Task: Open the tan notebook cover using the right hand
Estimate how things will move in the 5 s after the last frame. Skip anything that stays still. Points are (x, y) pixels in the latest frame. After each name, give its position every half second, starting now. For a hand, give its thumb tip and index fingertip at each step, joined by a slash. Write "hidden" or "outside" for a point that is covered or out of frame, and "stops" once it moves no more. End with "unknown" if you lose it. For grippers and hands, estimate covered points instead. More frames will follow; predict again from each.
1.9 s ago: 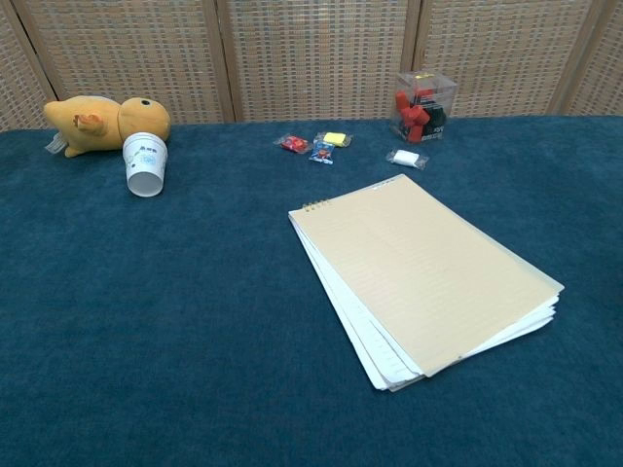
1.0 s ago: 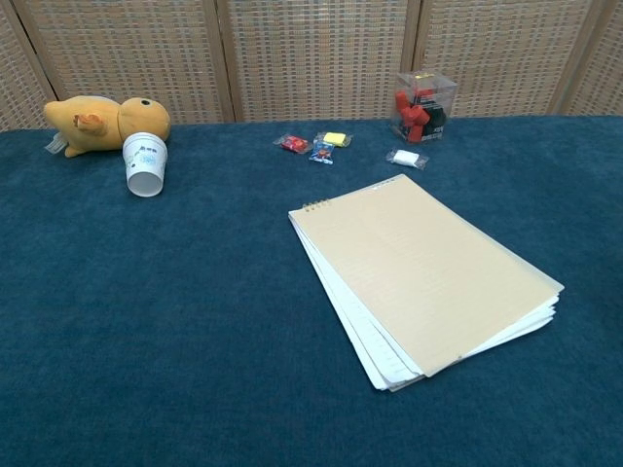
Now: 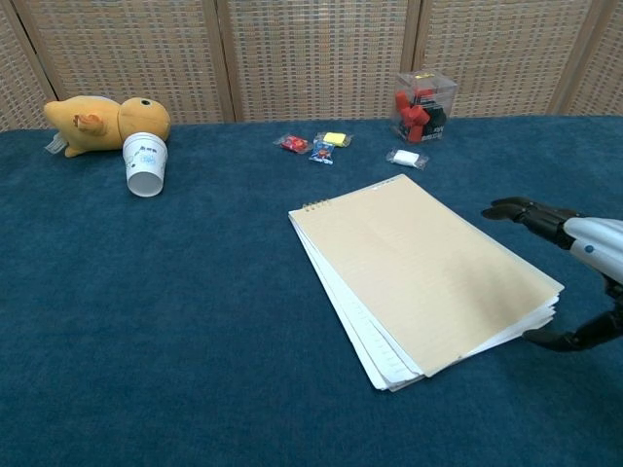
tan spiral notebook: (419, 276) (419, 276) (419, 276) (416, 274) (404, 265) (394, 258) (387, 252) (383, 247) (382, 246) (380, 238) (376, 237)
right robot hand: (524, 335)/(482, 213) (508, 338)/(467, 227) (491, 346)/(452, 238) (486, 342)/(451, 240) (470, 317)/(434, 231) (453, 303)/(419, 219) (435, 288)/(411, 201) (423, 264)/(403, 170) (409, 259)/(392, 161) (400, 216)/(382, 148) (401, 214)/(387, 193)

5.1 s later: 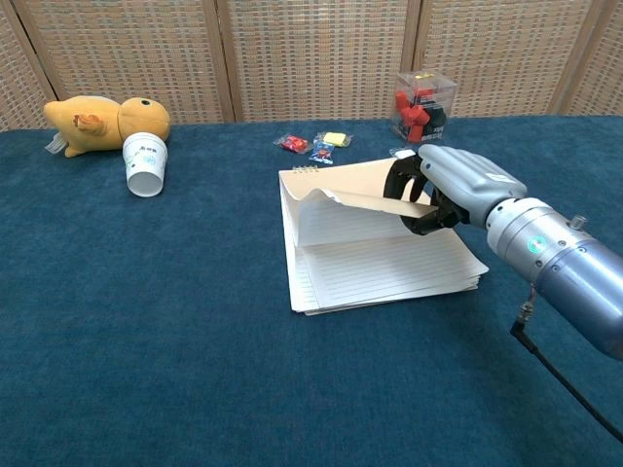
tan spiral notebook: (376, 236) (378, 230) (398, 255) (450, 296) (487, 333) (510, 357) (519, 363) (509, 345) (487, 316) (465, 282) (444, 264)
right robot hand: (401, 213)/(388, 202) (402, 197)/(392, 190) (437, 217)/(426, 208) (510, 259)/(501, 246) (577, 301)/(567, 285) (614, 334)/(610, 317) (621, 333)/(619, 317) (597, 265)/(582, 252) (490, 172)/(467, 157) (428, 104)/(406, 84) (382, 66)/(362, 47)

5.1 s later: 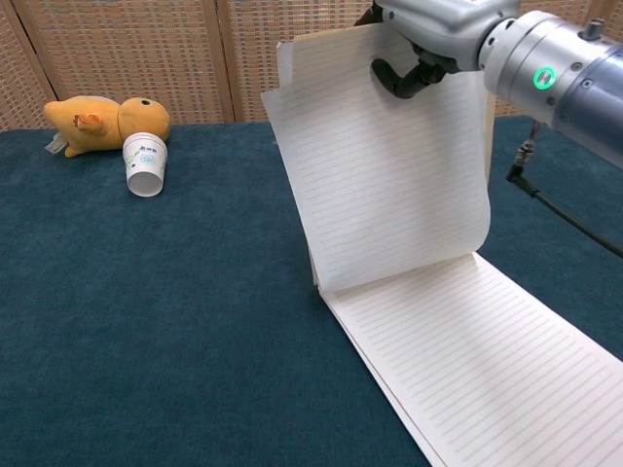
tan spiral notebook: (440, 263) (428, 269) (419, 271) (417, 272) (413, 276) (410, 279) (405, 277) (399, 270) (406, 283) (413, 297) (414, 300)
right robot hand: (375, 62)/(355, 45) (331, 81)/(311, 64) (312, 126)/(283, 75) (311, 152)/(265, 52) (291, 162)/(250, 60) (275, 178)/(235, 80) (259, 175)/(218, 76) (253, 156)/(210, 53) (242, 133)/(188, 23) (255, 133)/(201, 24) (378, 162)/(326, 51)

